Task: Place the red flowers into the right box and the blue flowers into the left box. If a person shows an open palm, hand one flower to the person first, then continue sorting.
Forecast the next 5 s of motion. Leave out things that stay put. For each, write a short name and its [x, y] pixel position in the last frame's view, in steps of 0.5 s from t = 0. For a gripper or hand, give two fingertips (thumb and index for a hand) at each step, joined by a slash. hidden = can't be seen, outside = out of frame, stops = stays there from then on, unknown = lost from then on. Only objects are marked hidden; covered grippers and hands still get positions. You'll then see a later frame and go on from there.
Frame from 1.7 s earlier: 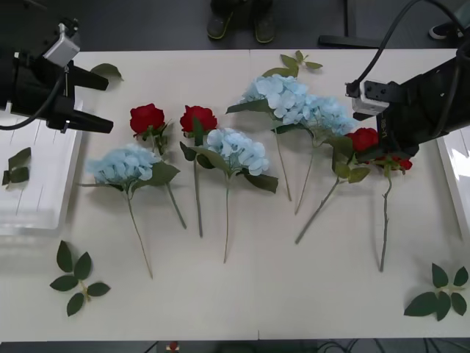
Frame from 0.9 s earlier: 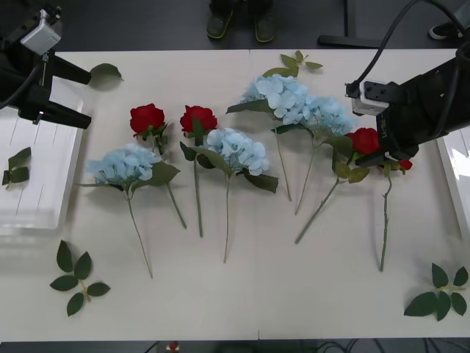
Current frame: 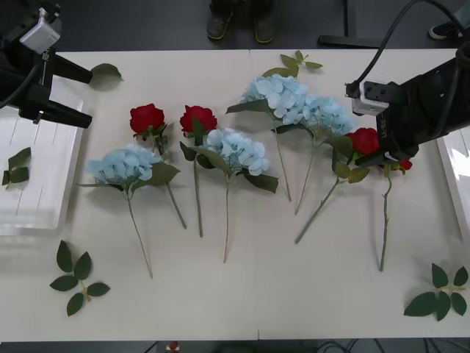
red rose: [391, 184] [391, 184] [391, 184] [391, 184] [391, 184] [391, 184] [391, 184] [391, 184] [391, 184] [389, 176] [384, 146]
red rose with leaves: [346, 169] [346, 169] [346, 169] [346, 169] [346, 169] [346, 169] [346, 169] [346, 169] [346, 169] [347, 166] [357, 154]
human hand: outside outside outside outside outside outside outside outside [188, 79]/[241, 106] [202, 79]/[244, 106] [229, 72]/[247, 84]
robot's left gripper: [88, 119]/[89, 80] [88, 119]/[89, 80] [88, 119]/[89, 80] [88, 119]/[89, 80] [83, 121]/[85, 81] [81, 118]/[69, 89] [79, 134]/[71, 102] [79, 138]/[72, 106] stops
robot's right gripper: [358, 159]/[356, 114] [358, 159]/[356, 114] [358, 159]/[356, 114] [358, 162]/[355, 117] [360, 168]/[370, 134] [403, 128]/[440, 137] [389, 152]/[430, 165] [376, 185]/[416, 192] [366, 199]/[398, 204] [381, 204]/[381, 204] [383, 118]/[384, 118]

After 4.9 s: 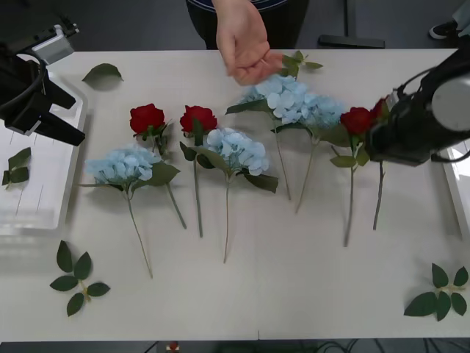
red rose with leaves: [353, 154] [370, 154] [386, 154] [402, 154] stops
human hand: [231, 74]/[246, 84] [225, 67]/[252, 84] [219, 60]/[257, 83] [213, 53]/[263, 83] outside outside outside outside outside outside outside
robot's left gripper: [79, 138]/[72, 106] [79, 138]/[72, 106] [79, 138]/[72, 106] [79, 138]/[72, 106] [79, 138]/[72, 106] [79, 138]/[72, 106] [79, 138]/[72, 106] [79, 138]/[72, 106] [79, 138]/[72, 106] [75, 148]/[68, 116] [85, 155]/[60, 141]
robot's right gripper: [375, 154]/[375, 154] [399, 22]/[400, 22] outside outside outside outside outside outside outside [381, 110]/[430, 120] [372, 149]/[413, 163]

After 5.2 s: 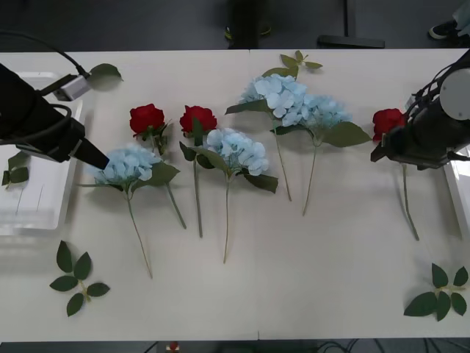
red rose with leaves: [402, 154] [402, 154] [402, 154] [391, 153] [383, 136] [402, 41] hidden hidden [281, 7] [284, 5] [286, 3]
human hand: outside outside outside outside outside [197, 17]/[236, 51] [176, 102]/[218, 128] [185, 101]/[227, 126] [193, 100]/[235, 125] [206, 77]/[246, 107] [218, 54]/[256, 90]
robot's left gripper: [104, 166]/[73, 158] [103, 198]/[67, 193] [125, 211]/[85, 210] [145, 207]/[104, 207] [156, 207]/[116, 210] stops
robot's right gripper: [376, 158]/[417, 166] [383, 165]/[422, 169] [369, 172]/[406, 175] [380, 173]/[394, 174] [384, 156]/[384, 156] [404, 54]/[405, 54] outside outside outside outside outside

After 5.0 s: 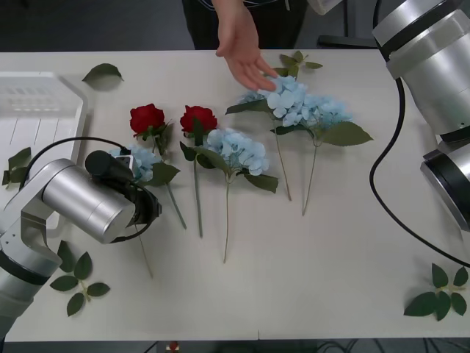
robot's left gripper: [159, 209]/[119, 212] [159, 209]/[119, 212] [159, 209]/[119, 212] [159, 209]/[119, 212] [159, 209]/[119, 212] [159, 209]/[119, 212] [158, 210]/[118, 213] [167, 219]/[127, 225] [167, 215]/[129, 221] [157, 215]/[140, 218] [147, 216]/[147, 216]
robot's right gripper: outside outside outside outside outside outside [281, 1]/[326, 9] [286, 108]/[327, 116] [287, 158]/[324, 163] [295, 166]/[329, 170] [302, 166]/[322, 170]

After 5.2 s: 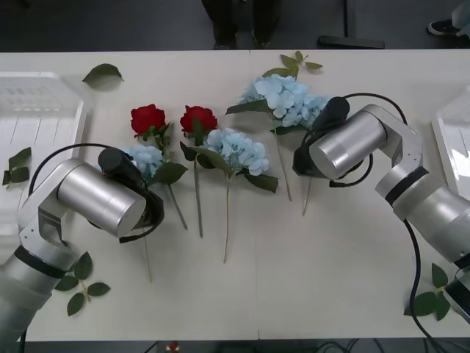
blue hydrangea: [140, 184] [97, 125] [10, 110] [7, 129] [11, 140] stops
blue hydrangea: [322, 134] [317, 135] [333, 107] [362, 60] [323, 27] [235, 20] [179, 26] [174, 26] [188, 25] [251, 15] [303, 7]
human hand: outside outside outside outside outside outside outside outside [191, 17]/[224, 42] [181, 45]/[225, 80] [177, 64]/[228, 106]
robot's left gripper: [145, 216]/[145, 216] [98, 161]/[98, 161] [0, 146]/outside outside outside [12, 170]/outside [54, 159]/[12, 161] [116, 151]/[82, 142] [110, 165]/[82, 150] stops
robot's right gripper: [307, 168]/[316, 169] [311, 168]/[311, 168] [327, 146]/[328, 146] [385, 115]/[386, 115] [343, 41]/[343, 41] [255, 66]/[255, 66] [203, 73]/[203, 73] [202, 73]/[203, 72] [204, 75]/[204, 75] [278, 22]/[278, 21] outside

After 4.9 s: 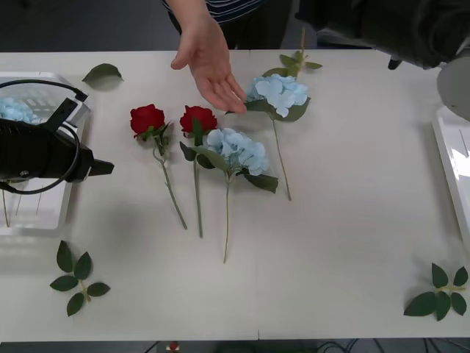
human hand: [173, 67]/[226, 110] [190, 50]/[234, 90] [209, 33]/[241, 62] [232, 15]/[243, 21] outside outside outside outside outside outside outside
robot's right gripper: outside outside outside outside outside outside outside outside outside outside [295, 97]/[324, 103]

